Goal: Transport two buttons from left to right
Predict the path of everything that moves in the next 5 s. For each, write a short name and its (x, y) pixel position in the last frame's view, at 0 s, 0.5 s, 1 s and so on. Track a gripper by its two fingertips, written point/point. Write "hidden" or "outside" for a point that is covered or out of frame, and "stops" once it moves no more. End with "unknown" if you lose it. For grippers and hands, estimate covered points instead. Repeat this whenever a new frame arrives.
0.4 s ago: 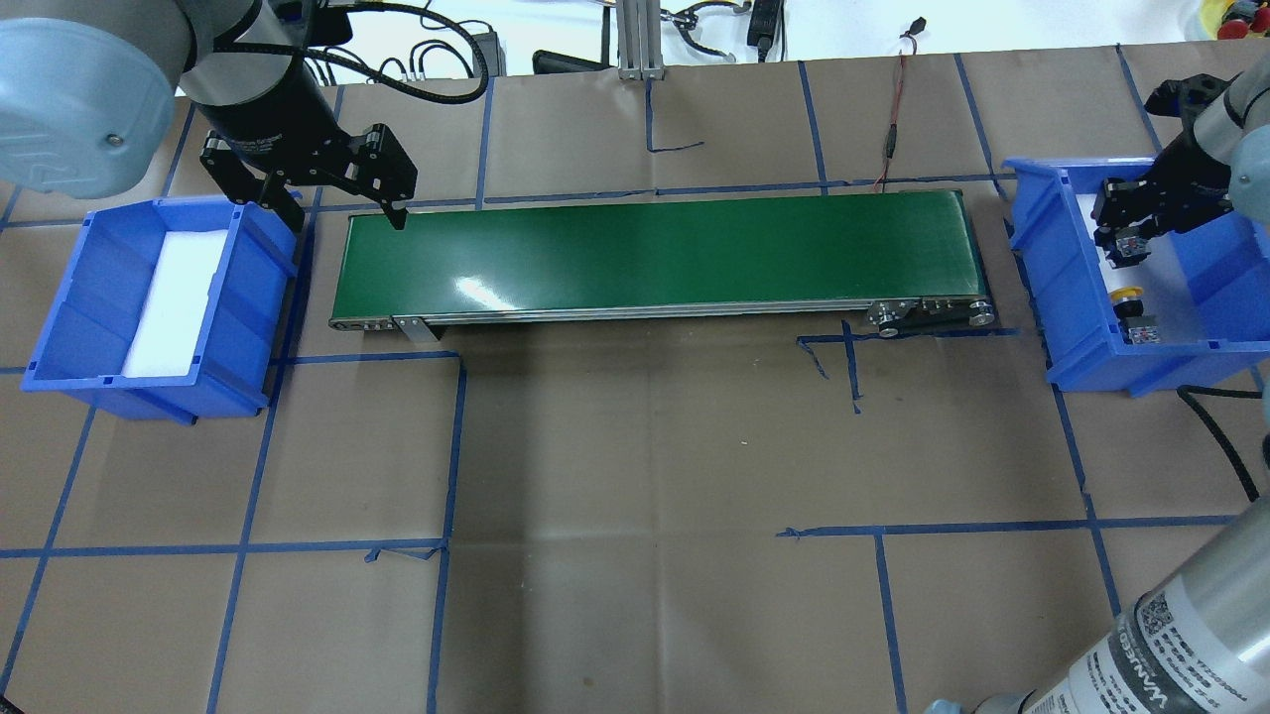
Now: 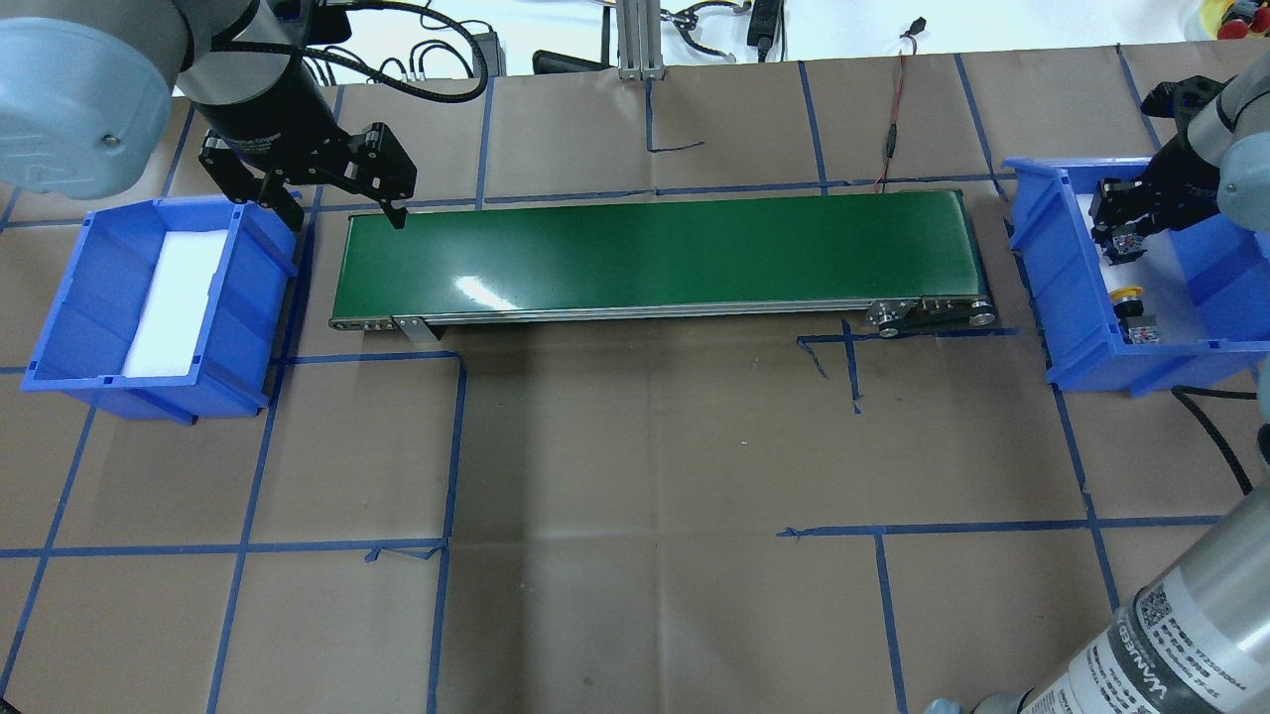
robot's right gripper: (1101, 232)/(1133, 234) (1101, 208)/(1174, 213) (1124, 143)/(1208, 144) (1063, 105)/(1156, 106) (919, 152)/(1020, 160) (880, 192)/(991, 196) (872, 209)/(982, 213) (871, 218)/(981, 222) stops

